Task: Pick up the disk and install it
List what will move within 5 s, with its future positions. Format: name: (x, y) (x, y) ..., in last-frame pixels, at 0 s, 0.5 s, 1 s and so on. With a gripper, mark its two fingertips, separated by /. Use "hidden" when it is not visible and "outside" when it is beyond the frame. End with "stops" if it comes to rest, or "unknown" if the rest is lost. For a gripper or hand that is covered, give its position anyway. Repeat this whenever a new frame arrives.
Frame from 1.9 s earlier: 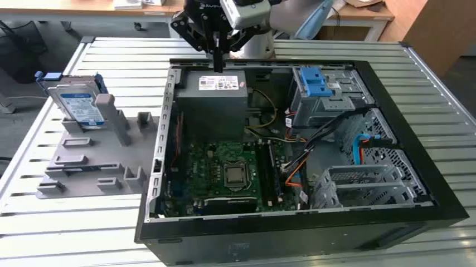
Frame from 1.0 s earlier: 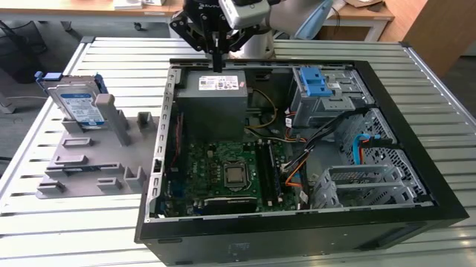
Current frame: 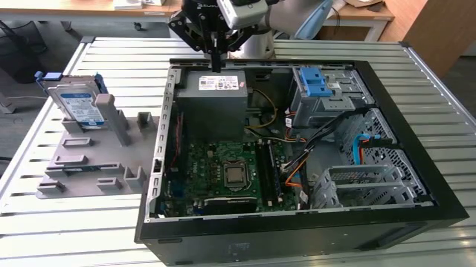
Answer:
gripper: (218, 71)/(218, 71) (217, 71)/(217, 71) (217, 71)/(216, 71) (216, 71)/(216, 71) (214, 71)/(214, 71) (214, 71)/(213, 71) (213, 71)/(213, 71) (212, 71)/(211, 71) stops

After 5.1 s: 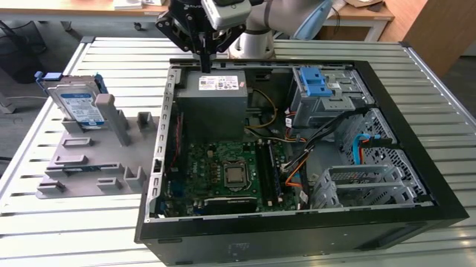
gripper: (208, 72)/(208, 72) (207, 72)/(206, 72) (205, 72)/(205, 72) (204, 72)/(204, 72) (203, 72)/(202, 72) (201, 72)/(201, 72) (201, 72)/(200, 72) stops

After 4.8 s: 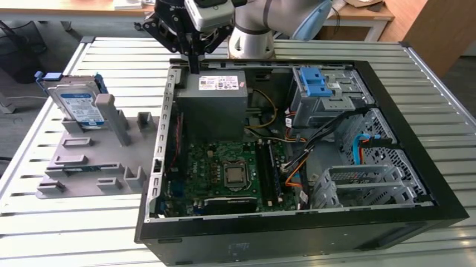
gripper: (197, 73)/(197, 73) (196, 73)/(196, 73) (196, 73)/(195, 73) (195, 73)/(194, 73) (193, 73)/(193, 73) (192, 73)/(191, 73) (190, 73)/(190, 73) (189, 73)/(188, 73) (187, 73)/(187, 73) (184, 74)/(184, 74) (177, 73)/(177, 73)

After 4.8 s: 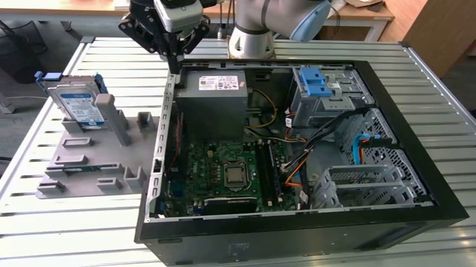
gripper: (179, 73)/(178, 73) (176, 73)/(176, 73) (175, 73)/(174, 73) (173, 73)/(173, 73) (172, 73)/(171, 73) (169, 73)/(168, 73) (167, 73)/(167, 73) (165, 73)/(164, 73) (162, 74)/(161, 74) (158, 73)/(158, 73) (156, 73)/(155, 73)

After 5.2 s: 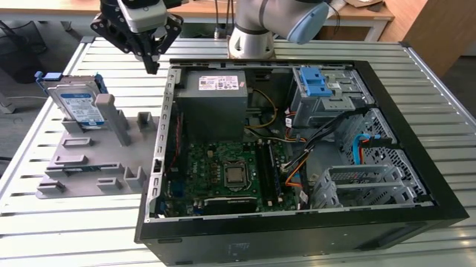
gripper: (155, 73)/(154, 73) (151, 74)/(151, 74) (147, 74)/(147, 74) (146, 74)/(146, 74) (144, 74)/(144, 74) (142, 75)/(142, 75) (140, 75)/(140, 75) (138, 75)/(138, 75) stops

